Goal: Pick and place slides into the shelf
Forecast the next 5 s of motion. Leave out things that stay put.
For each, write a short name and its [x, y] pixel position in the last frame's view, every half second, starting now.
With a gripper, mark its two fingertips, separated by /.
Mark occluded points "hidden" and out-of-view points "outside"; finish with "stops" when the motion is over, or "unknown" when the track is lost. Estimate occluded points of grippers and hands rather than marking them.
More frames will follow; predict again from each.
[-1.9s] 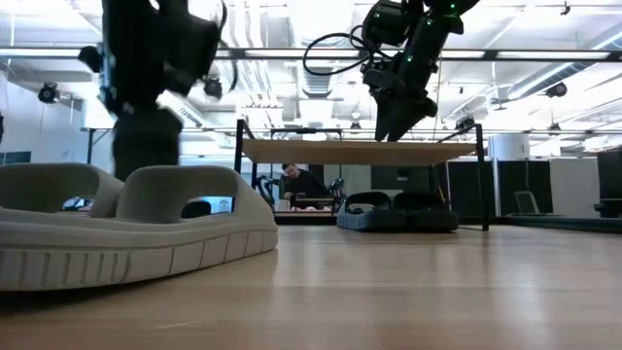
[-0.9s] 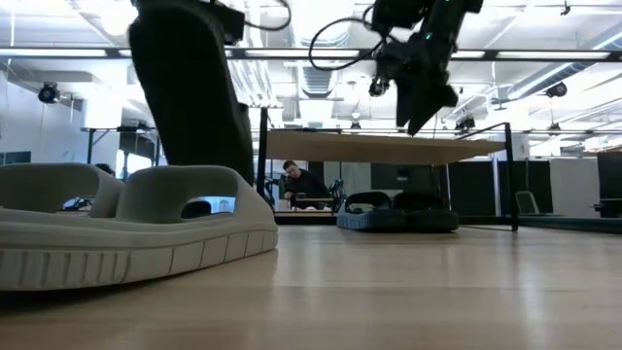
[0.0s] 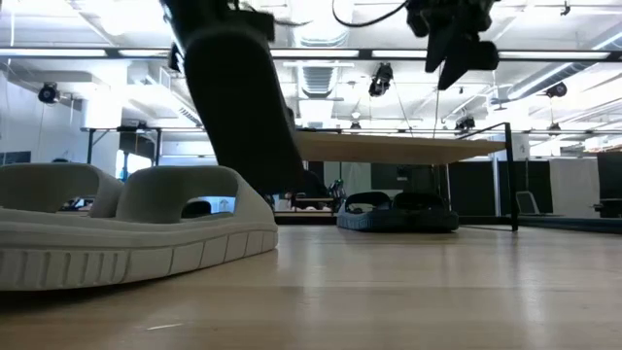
black slide sandal: [245, 109] [271, 123] [287, 132] [288, 172] [285, 177] [282, 182] [275, 188] [272, 207] [274, 212] stops
wooden shelf with black frame: [387, 172] [383, 175] [380, 176] [378, 176] [373, 175] [368, 174] [365, 171] [365, 169] [368, 173] stops
robot's left gripper: [249, 132]/[249, 132] [246, 144]/[246, 144] [287, 139]/[287, 139] [286, 171]/[286, 171] [264, 171]/[264, 171] [284, 167]/[284, 167] [269, 176]/[270, 176] [270, 170]/[278, 183] [277, 149]/[286, 161] [279, 123]/[282, 113] [281, 171]/[281, 171]
robot's right gripper: [429, 75]/[440, 90] [449, 76]/[461, 88] [450, 69]/[461, 81] [454, 70]/[465, 81] [459, 74]/[469, 83] [459, 75]/[470, 84] [461, 76]/[471, 84] [460, 76]/[471, 84] [460, 77]/[471, 85] [462, 77]/[473, 85] [467, 63]/[475, 74]

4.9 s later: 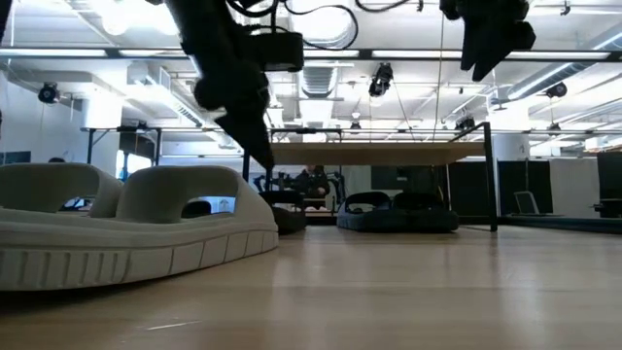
robot's left gripper: [279, 166]/[279, 166] [282, 211]/[282, 211] [288, 198]/[288, 198] [242, 117]/[242, 117] [157, 135]/[163, 135] [165, 181]/[184, 175] [170, 204]/[188, 198] [174, 198]/[190, 193] [198, 211]/[213, 202] [210, 204]/[211, 204] [204, 203]/[204, 203]
robot's right gripper: [465, 71]/[475, 81] [470, 53]/[479, 65] stops

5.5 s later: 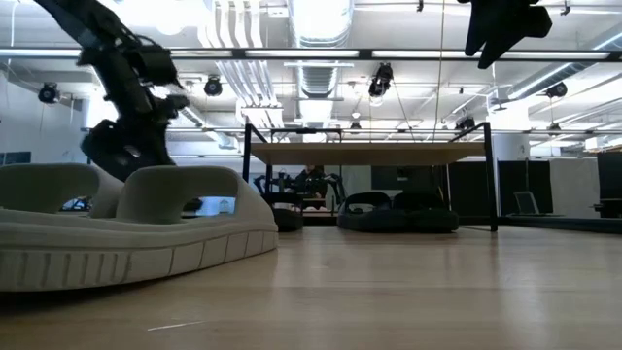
dark green slide sandal: [151, 190] [199, 150] [248, 110] [323, 103] [377, 174] [410, 215] [429, 218] [429, 218] [429, 218] [414, 217] [400, 216]
robot's left gripper: [170, 169]/[170, 169] [165, 122]/[165, 122] [239, 54]/[239, 54] [340, 53]/[340, 53] [431, 131]/[432, 131] [412, 158]/[431, 138] [349, 120]/[358, 107] [326, 158]/[330, 162] [337, 197]/[338, 198] [331, 216]/[332, 216] [379, 164]/[380, 163]
robot's right gripper: [469, 57]/[480, 68] [470, 57]/[481, 69] [487, 46]/[497, 62] [581, 10]/[589, 30] [616, 15]/outside outside [614, 18]/outside outside outside outside [612, 97]/[620, 99]

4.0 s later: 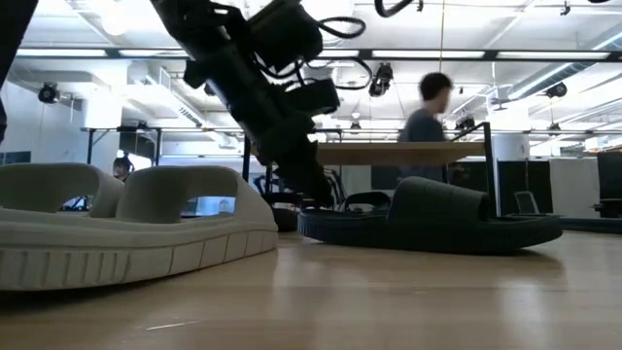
dark green slide sandal: [429, 218] [414, 217] [400, 216] [390, 216] [394, 217] [399, 218] [402, 219] [402, 218] [402, 218] [402, 218] [389, 216]
robot's left gripper: [337, 197]/[338, 198] [331, 216]/[332, 216] [379, 164]/[380, 163] [375, 200]/[375, 199] [400, 186]/[401, 185] [404, 198]/[404, 198] [439, 201]/[440, 201] [380, 135]/[381, 134] [254, 93]/[255, 93] [229, 85]/[230, 85] [232, 93]/[232, 93]
robot's right gripper: outside outside [612, 97]/[620, 99] [586, 151]/[586, 151] [498, 184]/[498, 184] [470, 175]/[470, 175] [474, 177]/[474, 177] [481, 181]/[481, 181] [476, 198]/[476, 198] [476, 241]/[476, 241] [416, 230]/[416, 230]

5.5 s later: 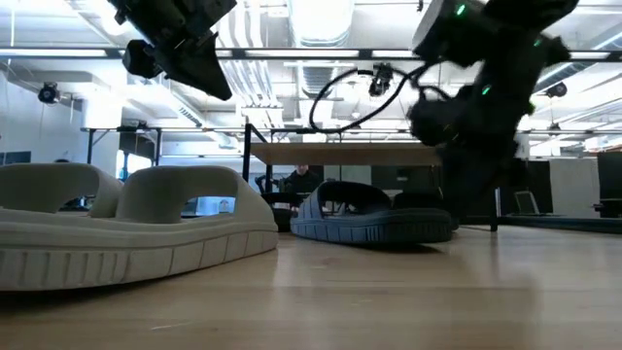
dark green slide sandal: [371, 215] [371, 215] [369, 215] [362, 214] [355, 214] [346, 214] [337, 214] [330, 213] [328, 213] stops
dark green slide sandal: [372, 212] [372, 212] [372, 212] [372, 212] [372, 212] [372, 212] [374, 212] [384, 212] stops
robot's left gripper: [232, 97]/[232, 97] [231, 100]/[231, 99] [231, 101]/[231, 100] [230, 101]/[231, 101] [229, 103]/[230, 103] [229, 104]/[230, 104] [229, 104]/[230, 104] [230, 103]/[231, 103] [230, 103]/[231, 103] [227, 121]/[228, 120] [295, 157]/[296, 157]
robot's right gripper: [443, 224]/[443, 224] [454, 223]/[454, 223] [435, 242]/[435, 242] [336, 224]/[336, 224] [325, 188]/[325, 188] [396, 226]/[396, 226] [356, 222]/[356, 222] [342, 219]/[342, 219] [333, 211]/[333, 211] [322, 169]/[322, 169] [374, 55]/[374, 55]

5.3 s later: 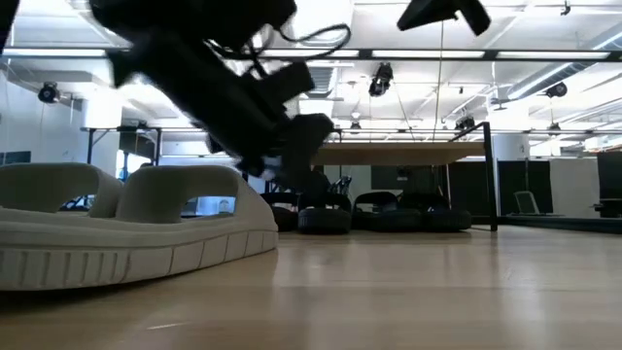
robot's left gripper: [322, 187]/[323, 187] [331, 202]/[332, 202] [348, 200]/[348, 200] [342, 225]/[343, 226] [334, 217]/[335, 217] [356, 197]/[357, 197] [294, 141]/[294, 141] [195, 139]/[196, 139] [199, 184]/[199, 184] [217, 196]/[217, 196] [258, 210]/[258, 210]
robot's right gripper: [398, 29]/[398, 29] [428, 36]/[428, 36] [437, 43]/[437, 43] [441, 48]/[441, 48] [443, 50]/[443, 50] [449, 57]/[449, 57] [456, 65]/[456, 65] [464, 85]/[464, 85] [465, 71]/[465, 71] [473, 78]/[473, 78] [476, 79]/[476, 79]

